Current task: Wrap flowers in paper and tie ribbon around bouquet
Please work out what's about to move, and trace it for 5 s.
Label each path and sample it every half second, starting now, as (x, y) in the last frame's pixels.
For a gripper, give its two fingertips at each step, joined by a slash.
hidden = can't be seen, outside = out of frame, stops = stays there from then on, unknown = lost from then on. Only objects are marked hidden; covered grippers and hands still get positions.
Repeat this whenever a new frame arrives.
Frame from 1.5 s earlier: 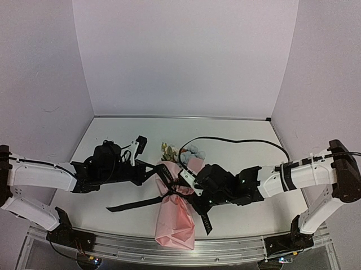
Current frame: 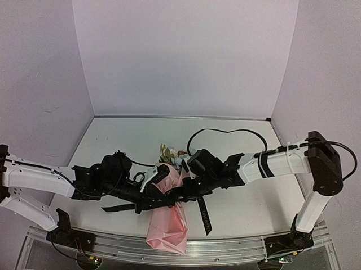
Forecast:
left gripper: (174, 199)/(174, 203) (170, 191)/(170, 194) (167, 182)/(165, 185) (169, 184)/(167, 187) (171, 190)/(168, 194) (171, 191)/(168, 195) (167, 186)/(164, 191) (165, 181)/(164, 185) (167, 184)/(165, 188) stops

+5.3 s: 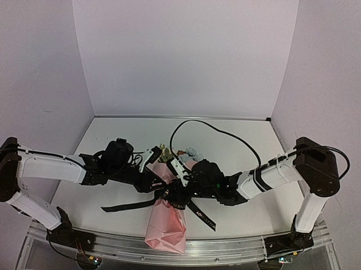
left gripper: (167, 184)/(165, 187) (167, 184)/(165, 188) (167, 184)/(165, 188) (166, 183)/(165, 187) (166, 182)/(164, 186) (165, 182)/(164, 186) (165, 181)/(164, 185) (165, 181)/(164, 184) (161, 179)/(159, 182) (161, 183)/(160, 186) (167, 181)/(165, 183)
right gripper: (164, 193)/(166, 197) (164, 192)/(166, 196) (165, 191)/(167, 196) (168, 190)/(171, 195) (172, 190)/(174, 195) (186, 194)/(190, 202) (183, 198)/(186, 204) (182, 199)/(184, 203) (190, 202)/(191, 206) (195, 204)/(197, 207) (196, 204)/(197, 207)

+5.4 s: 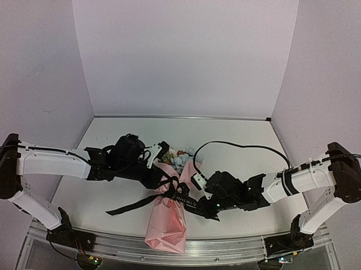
pink-wrapped flower bouquet: (171, 200) (171, 200) (172, 200) (172, 200) (176, 200) (178, 200) stops
left gripper: (171, 178)/(170, 181) (175, 179)/(172, 184) (174, 179)/(171, 183) (162, 178)/(160, 182) (150, 181)/(148, 185) (139, 182)/(138, 187) (141, 180)/(140, 184) (142, 178)/(141, 182) (144, 177)/(143, 181) stops
right gripper: (196, 204)/(198, 207) (196, 204)/(198, 207) (198, 204)/(199, 207) (202, 205)/(203, 209) (205, 204)/(207, 208) (207, 204)/(209, 208) (205, 208)/(208, 211) (202, 204)/(208, 212) (197, 199)/(203, 206) (195, 197)/(200, 202) (194, 197)/(199, 201)

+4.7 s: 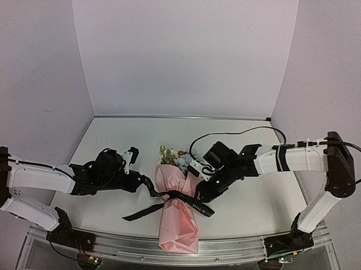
left gripper: (145, 177)/(144, 181) (146, 177)/(145, 181) (149, 178)/(148, 181) (153, 179)/(152, 182) (153, 183)/(152, 186) (156, 197)/(155, 200) (160, 197)/(159, 201) (161, 191)/(160, 195) (167, 175)/(166, 178) (170, 168)/(169, 171) (163, 178)/(162, 181)
right gripper: (195, 196)/(200, 201) (194, 197)/(198, 201) (196, 197)/(199, 200) (202, 196)/(205, 198) (212, 196)/(214, 198) (224, 197)/(226, 200) (227, 197)/(229, 200) stops

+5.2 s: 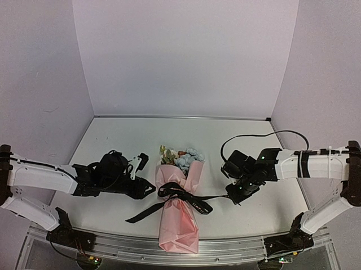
left gripper: (156, 188)/(155, 191) (160, 196)/(159, 199) (162, 189)/(161, 192) (160, 185)/(159, 188) (156, 181)/(155, 184) (156, 181)/(155, 185) (156, 182)/(155, 185) (154, 182)/(153, 185) (149, 182)/(148, 186) (142, 186)/(142, 190) (139, 186)/(139, 190)
right gripper: (228, 195)/(230, 198) (228, 195)/(230, 198) (228, 195)/(230, 198) (223, 197)/(227, 202) (216, 200)/(222, 209) (200, 203)/(204, 210) (191, 196)/(196, 203) (191, 194)/(194, 198) (196, 193)/(197, 197) (206, 199)/(208, 203) (212, 200)/(213, 203)

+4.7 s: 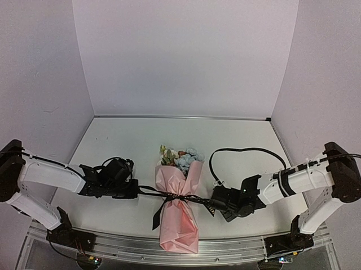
pink-wrapped flower bouquet: (179, 200) (180, 198) (180, 196) (180, 194) (181, 194) (181, 194) (181, 194) (181, 193) (185, 190) stops
black printed ribbon: (175, 197) (176, 196) (176, 194) (177, 192) (178, 192) (178, 192) (179, 192) (180, 191) (184, 187) stops
left gripper: (140, 188)/(140, 192) (138, 186)/(138, 189) (137, 183)/(136, 187) (135, 181)/(134, 185) (134, 181)/(134, 184) (134, 180)/(133, 184) (133, 180)/(133, 183) (136, 173)/(136, 177) (144, 160)/(143, 164) (144, 162)/(143, 166) (142, 165)/(141, 168)
right gripper: (209, 201)/(210, 205) (213, 199)/(214, 202) (216, 196)/(217, 200) (220, 194)/(220, 198) (224, 194)/(225, 197) (226, 194)/(227, 198) (228, 195)/(229, 200) (227, 195)/(230, 205) (227, 199)/(231, 209) (223, 205)/(227, 215) (213, 199)/(218, 208)

